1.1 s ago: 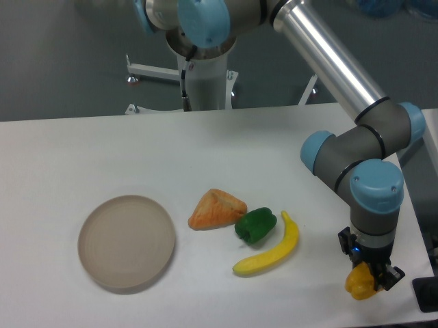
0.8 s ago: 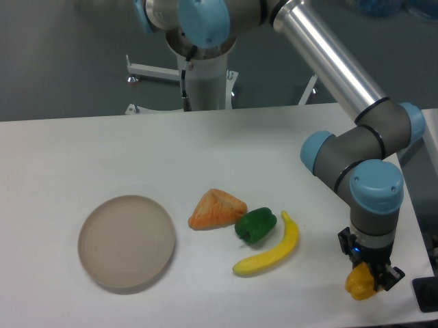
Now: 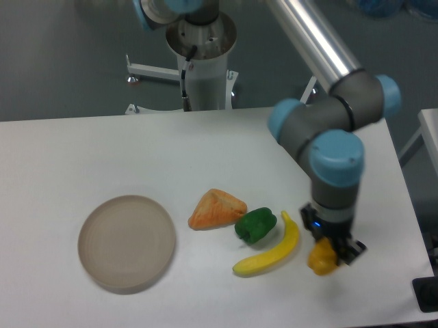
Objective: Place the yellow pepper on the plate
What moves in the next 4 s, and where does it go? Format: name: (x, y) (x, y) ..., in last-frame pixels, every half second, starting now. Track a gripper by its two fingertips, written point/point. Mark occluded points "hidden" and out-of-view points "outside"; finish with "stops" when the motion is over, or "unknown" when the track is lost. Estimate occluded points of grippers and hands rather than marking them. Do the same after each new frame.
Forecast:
yellow pepper: (324, 256) (245, 225) (168, 223) (143, 226) (133, 231) stops
gripper: (343, 264)/(327, 250) (255, 223)/(239, 212) (178, 221)/(162, 213) (154, 224)/(139, 215) (142, 232)/(128, 223) (141, 233)/(127, 224) (147, 237)/(119, 219) (155, 237)/(126, 218) (217, 232)/(187, 209)

